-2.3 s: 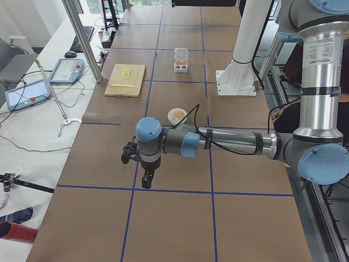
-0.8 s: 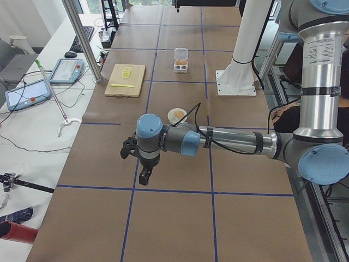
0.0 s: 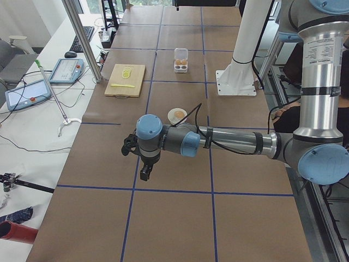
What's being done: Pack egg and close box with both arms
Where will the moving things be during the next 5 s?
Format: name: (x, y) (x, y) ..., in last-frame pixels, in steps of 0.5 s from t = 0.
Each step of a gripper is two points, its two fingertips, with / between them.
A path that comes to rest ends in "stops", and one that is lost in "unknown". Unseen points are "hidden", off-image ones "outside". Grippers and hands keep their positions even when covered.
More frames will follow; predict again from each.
left gripper: (143, 180)/(147, 175) (140, 181)/(143, 176) (141, 174)/(144, 168) (152, 150)/(155, 145) (162, 126)/(165, 123) (166, 121)/(170, 118) (170, 118)/(173, 116) (172, 118)/(175, 115) stops

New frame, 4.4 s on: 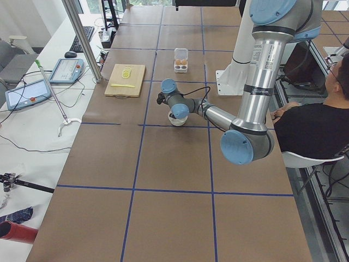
left gripper: (173, 118)/(177, 115) (173, 118)/(177, 115) (173, 118)/(177, 115) (172, 115)/(176, 112) (172, 111)/(175, 109) (172, 104)/(175, 101) (174, 91)/(176, 88) (175, 77)/(177, 74) (177, 67)/(179, 64) (179, 64)/(181, 61) (181, 63)/(183, 61)

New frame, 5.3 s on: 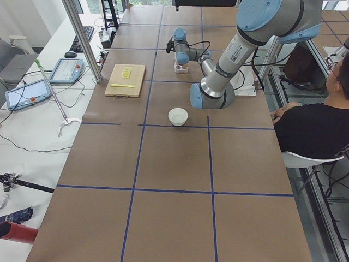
clear plastic egg box: (181, 61) (181, 61) (181, 62) (181, 64) (181, 66) (181, 68) stops
left gripper: (183, 65)/(184, 62) (180, 66)/(183, 62) (174, 71)/(178, 67) (166, 78)/(170, 74) (158, 85)/(162, 82) (146, 94)/(150, 90) (136, 116)/(140, 112) (128, 149)/(133, 144) (127, 171)/(131, 165) (137, 175)/(140, 169) (145, 179)/(148, 172)
right gripper: (177, 11)/(178, 9) (177, 14)/(177, 12) (177, 25)/(178, 22) (177, 40)/(180, 38) (177, 56)/(181, 53) (172, 50)/(176, 47) (169, 33)/(173, 30) (171, 16)/(173, 14) (173, 6)/(174, 4) stops

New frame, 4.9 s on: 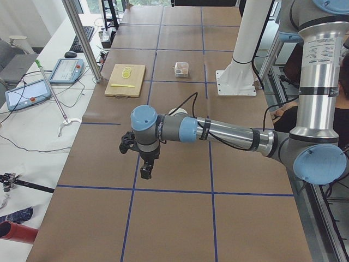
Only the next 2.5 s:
left gripper: (145, 179)/(148, 172) (141, 177)/(144, 171) (132, 175)/(135, 169) (135, 178)/(138, 172) (137, 182)/(140, 176) (139, 184)/(142, 178)

